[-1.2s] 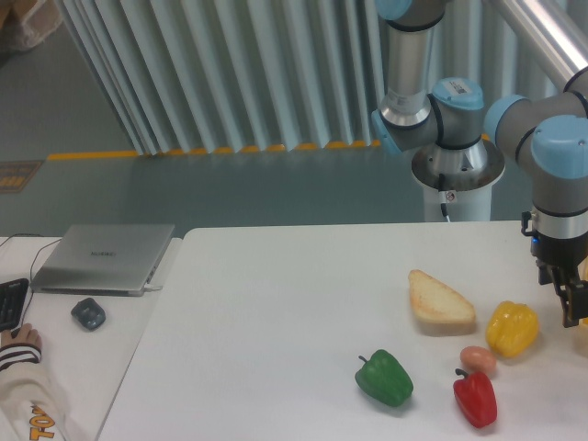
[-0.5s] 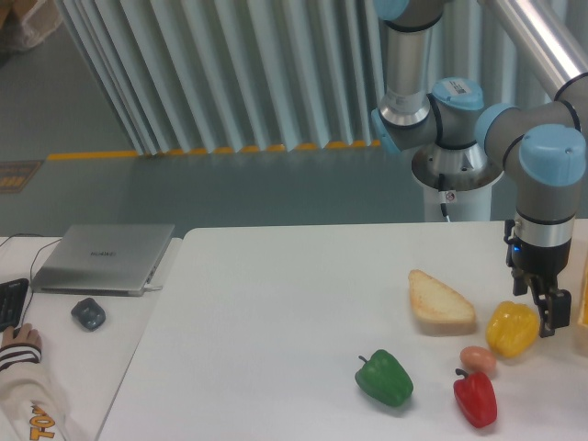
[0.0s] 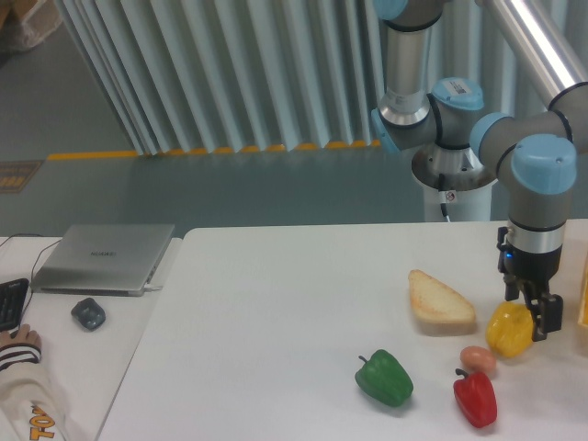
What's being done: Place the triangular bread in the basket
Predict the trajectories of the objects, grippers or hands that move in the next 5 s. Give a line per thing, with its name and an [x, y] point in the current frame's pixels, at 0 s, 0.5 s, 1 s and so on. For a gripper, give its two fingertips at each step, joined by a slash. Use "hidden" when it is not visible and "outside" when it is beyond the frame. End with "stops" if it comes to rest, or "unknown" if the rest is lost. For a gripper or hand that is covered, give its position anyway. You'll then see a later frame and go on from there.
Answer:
triangular bread: [440, 304] [440, 304] [440, 304] [440, 304] [442, 305] [445, 304] [457, 291] [487, 275] [547, 259] [586, 249] hidden
gripper: [542, 340]/[515, 303] [479, 336]/[459, 299] [440, 323]/[436, 283] [450, 331]/[451, 290] [448, 330]/[451, 289] [456, 309]/[456, 308] [465, 297]/[465, 297] [494, 281]/[494, 281] [572, 266]/[572, 266] outside outside

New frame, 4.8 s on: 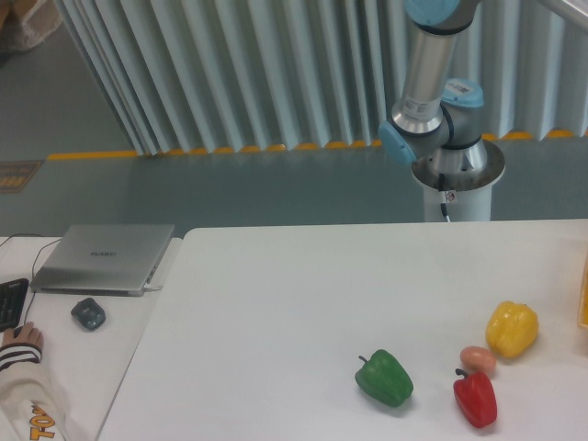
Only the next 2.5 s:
gripper: outside outside outside outside outside [538, 330]/[530, 289]

